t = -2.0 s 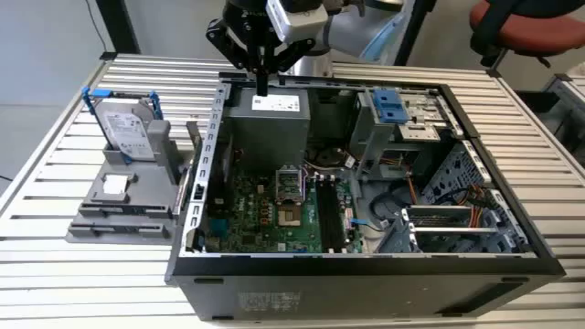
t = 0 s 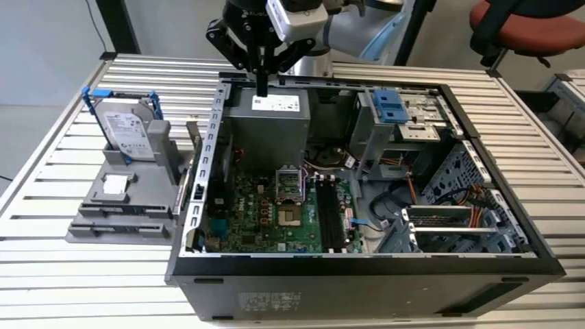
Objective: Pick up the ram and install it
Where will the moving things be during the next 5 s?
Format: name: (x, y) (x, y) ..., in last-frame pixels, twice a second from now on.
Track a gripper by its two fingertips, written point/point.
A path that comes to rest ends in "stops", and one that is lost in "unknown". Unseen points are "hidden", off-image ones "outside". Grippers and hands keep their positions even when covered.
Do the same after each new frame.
gripper: (264, 93)/(264, 93) (264, 93)/(264, 93) (258, 93)/(258, 93) (242, 93)/(242, 93) (225, 93)/(225, 93) (207, 92)/(207, 92) (190, 92)/(190, 92) (173, 92)/(173, 92) (155, 91)/(155, 91) (137, 91)/(137, 91) (119, 90)/(119, 90)

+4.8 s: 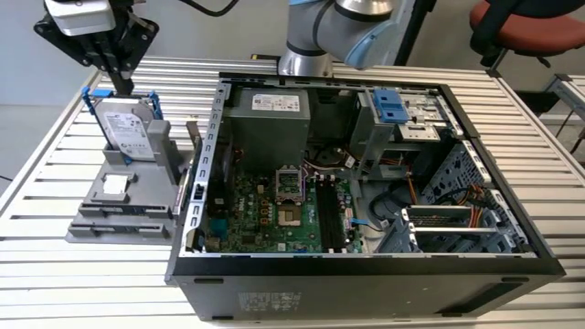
gripper: (127, 90)/(127, 90) (108, 90)/(108, 90) (100, 95)/(100, 95) (93, 106)/(93, 106) (87, 118)/(87, 118) (80, 124)/(80, 124) stops

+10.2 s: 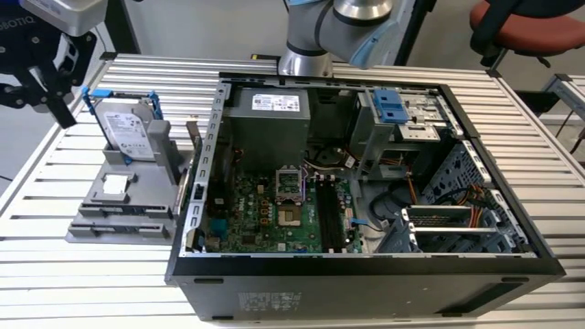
gripper: (67, 122)/(67, 122) (66, 121)/(66, 121) (65, 119)/(65, 119) (64, 118)/(64, 118) (64, 117)/(64, 117) (63, 116)/(63, 116) (62, 114)/(62, 114) stops

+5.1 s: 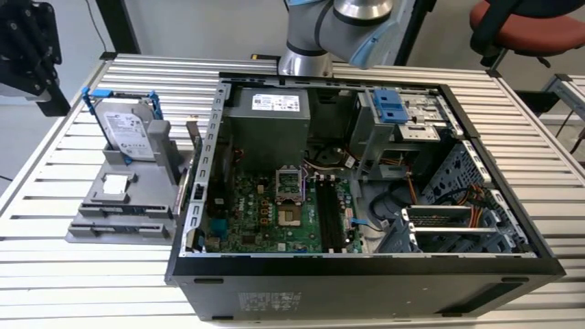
gripper: (59, 111)/(59, 111) (66, 78)/(37, 130) (66, 79)/(37, 130) (73, 85)/(38, 136) (79, 91)/(40, 142) (82, 97)/(44, 148) (86, 102)/(49, 153) (89, 107)/(54, 158) (93, 114)/(59, 165) (97, 120)/(65, 170) (99, 126)/(68, 176)

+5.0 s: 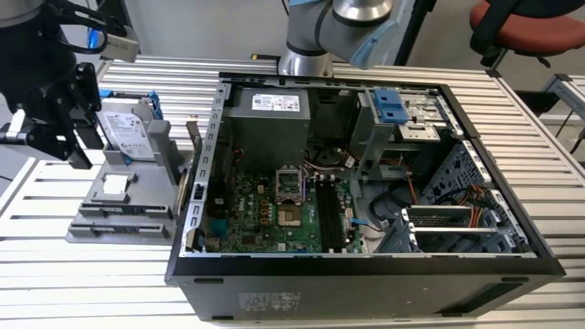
gripper: (99, 126)/(68, 176) (102, 131)/(72, 181) (104, 136)/(76, 186) (106, 140)/(80, 190) (105, 146)/(80, 197) (103, 149)/(78, 200) (103, 153)/(79, 205) (105, 157)/(82, 209) (107, 163)/(84, 215) (109, 167)/(86, 219) (110, 171)/(87, 223)

